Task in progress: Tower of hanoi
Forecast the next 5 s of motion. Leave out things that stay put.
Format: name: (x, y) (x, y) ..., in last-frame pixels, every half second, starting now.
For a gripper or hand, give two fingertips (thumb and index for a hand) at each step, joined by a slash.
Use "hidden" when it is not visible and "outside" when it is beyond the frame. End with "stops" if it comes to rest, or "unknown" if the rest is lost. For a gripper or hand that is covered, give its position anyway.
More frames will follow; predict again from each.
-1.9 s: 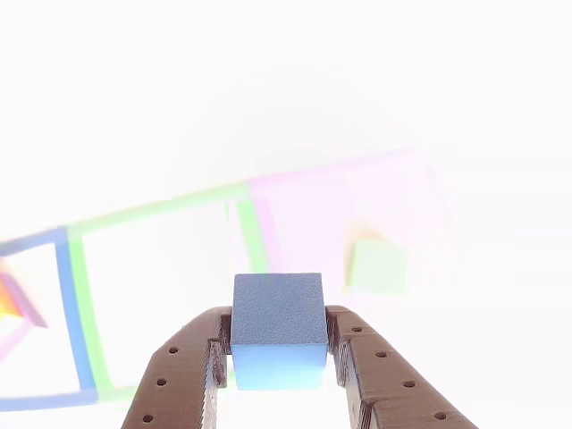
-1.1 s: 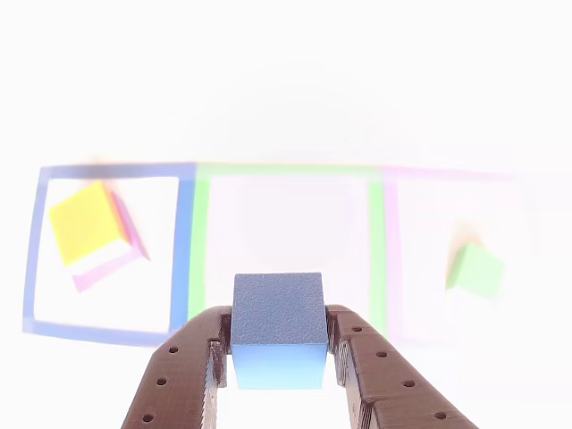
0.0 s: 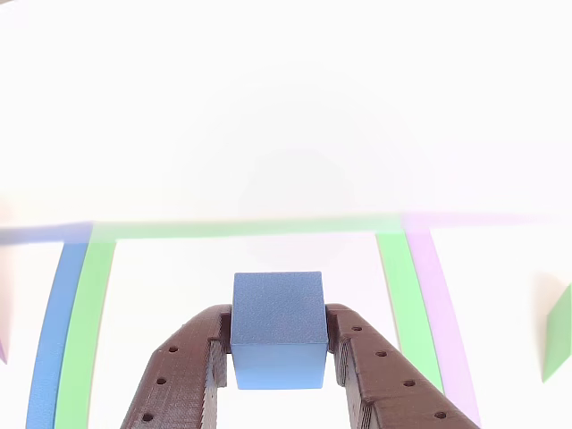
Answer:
small blue cube: (279, 330) (269, 341) (265, 364) (228, 376) (147, 312) (91, 212) (69, 236) (0, 375) hidden hidden hidden
green cube: (570, 338) (570, 336) (570, 347) (526, 345) (389, 262) (247, 136) (219, 148) (176, 262) (161, 297) (195, 288) (184, 316)
large purple cube: (0, 350) hidden hidden (0, 368) hidden (0, 265) hidden hidden hidden hidden hidden
robot gripper: (227, 310)/(329, 308) (216, 309)/(328, 308) (171, 309)/(327, 309) (189, 311)/(327, 309) (265, 312)/(327, 310) (264, 313)/(328, 310) (183, 310)/(328, 309) (75, 319)/(327, 309) (62, 322)/(328, 308) (62, 322)/(327, 308) (73, 319)/(327, 308)

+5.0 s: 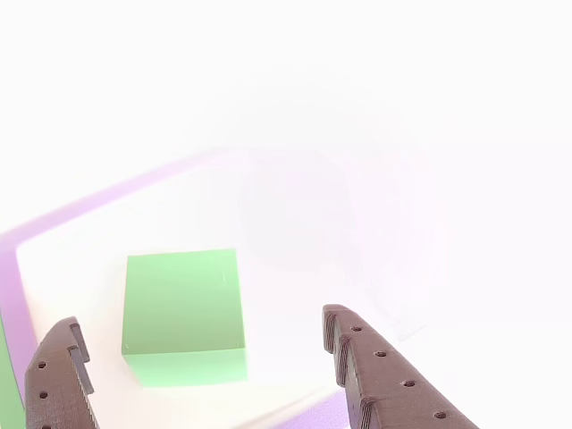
small blue cube: hidden hidden hidden (0, 422) (50, 371) (171, 265) (301, 232) (422, 256) (486, 342) (550, 427) hidden
green cube: (184, 316) (230, 310) (254, 311) (260, 314) stops
orange cube: hidden hidden hidden hidden hidden (51, 220) (130, 201) (261, 169) (272, 245) (283, 322) (276, 332)
large purple cube: hidden hidden hidden hidden hidden (67, 231) (139, 213) (260, 184) (274, 267) (288, 350) (280, 363)
robot gripper: (73, 319)/(327, 308) (103, 314)/(327, 308) (161, 311)/(328, 308) (189, 309)/(329, 309) stops

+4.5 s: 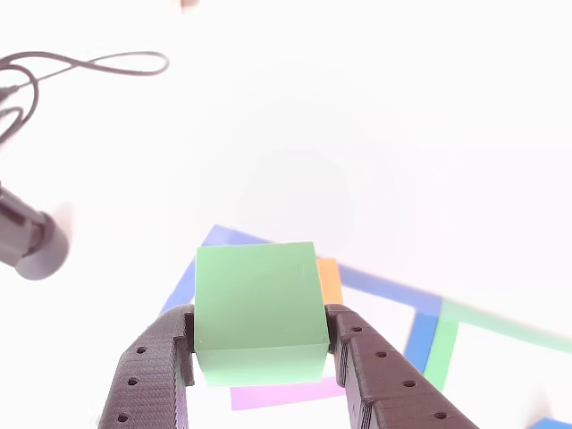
small blue cube: (550, 427) hidden hidden hidden hidden hidden hidden (273, 232) (247, 283) (230, 321) (214, 339)
green cube: (260, 314) (260, 314) (260, 314) (261, 338) (262, 380) (246, 397) (165, 315) (83, 234) hidden hidden hidden
orange cube: (283, 322) (276, 332) (268, 343) (265, 367) (263, 401) (247, 412) (172, 329) (96, 247) (17, 258) hidden hidden
large purple cube: (288, 350) (280, 363) (273, 375) (268, 392) (264, 412) (247, 413) (178, 336) (110, 259) (21, 272) (0, 322) hidden
robot gripper: (189, 309)/(329, 308) (189, 309)/(329, 308) (189, 309)/(329, 308) (187, 309)/(328, 309) (184, 310)/(328, 309) (181, 310)/(327, 309) (179, 310)/(327, 309) (177, 309)/(327, 309) (126, 313)/(327, 309) (103, 315)/(327, 309) (100, 315)/(327, 308)

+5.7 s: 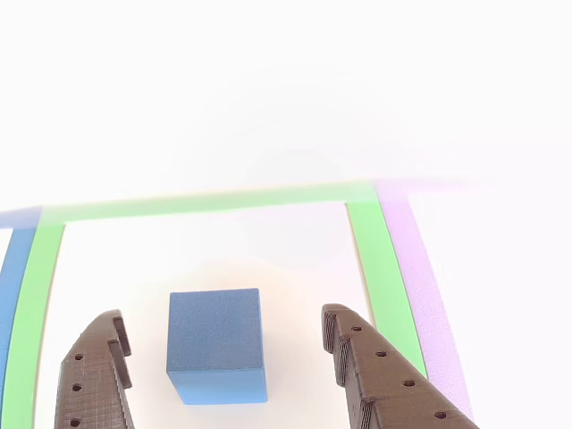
small blue cube: (217, 345) (239, 343) (261, 341) (279, 340) stops
green cube: hidden hidden hidden hidden (97, 292) (221, 265) (256, 299) (271, 355) (270, 387) (276, 396) (282, 390)
orange cube: hidden hidden hidden hidden (116, 298) (227, 272) (257, 309) (269, 372) (270, 410) (274, 421) (279, 415)
large purple cube: hidden hidden hidden (18, 368) (132, 310) (230, 283) (255, 323) (266, 375) hidden hidden hidden
robot gripper: (117, 313)/(327, 308) (156, 312)/(328, 309) (196, 312)/(329, 309) (227, 311)/(330, 309) (227, 311)/(330, 310) (227, 311)/(330, 309) (227, 310)/(330, 308) (227, 310)/(330, 308) (227, 310)/(330, 308) (227, 310)/(330, 308) (216, 310)/(329, 308)

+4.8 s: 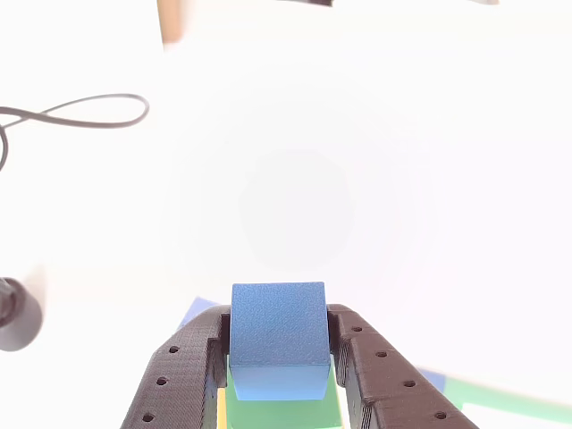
small blue cube: (279, 340) (278, 341) (278, 379) (269, 327) (264, 268) (250, 249) (239, 228) (249, 263) (135, 288) (3, 357) (0, 418)
green cube: (282, 391) (282, 387) (281, 416) (270, 348) (264, 279) (253, 259) (250, 240) (274, 269) (168, 289) (32, 345) (0, 388)
orange cube: (279, 416) (279, 412) (277, 427) (269, 359) (265, 287) (256, 272) (262, 250) (295, 274) (198, 287) (64, 338) (30, 374)
large purple cube: hidden (271, 427) (271, 427) (266, 365) (264, 301) (257, 287) (273, 261) (315, 280) (228, 286) (95, 332) (59, 364)
robot gripper: (227, 310)/(330, 308) (199, 309)/(329, 308) (121, 314)/(327, 308) (221, 314)/(327, 309) (282, 314)/(327, 309) stops

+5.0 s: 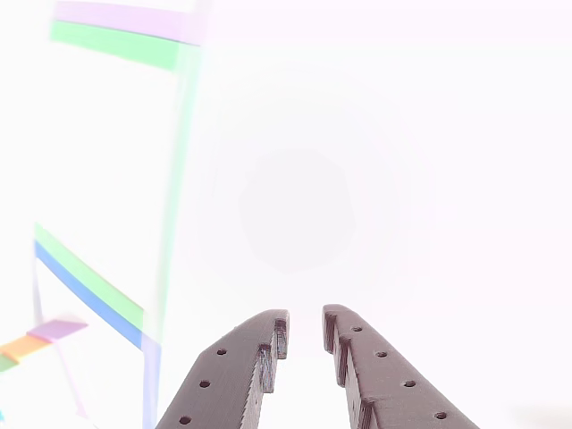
orange cube: (30, 374) (7, 386) (7, 388) (7, 388) (7, 388) (7, 388) (7, 388) (7, 388) (6, 389) (0, 391) hidden
large purple cube: (59, 364) (34, 374) (34, 375) (34, 375) (34, 375) (34, 375) (34, 375) (34, 375) (33, 376) (30, 380) hidden
human hand: outside outside outside outside outside outside outside outside (46, 362)/(21, 416) (59, 345)/(26, 411) (21, 318)/(4, 393)

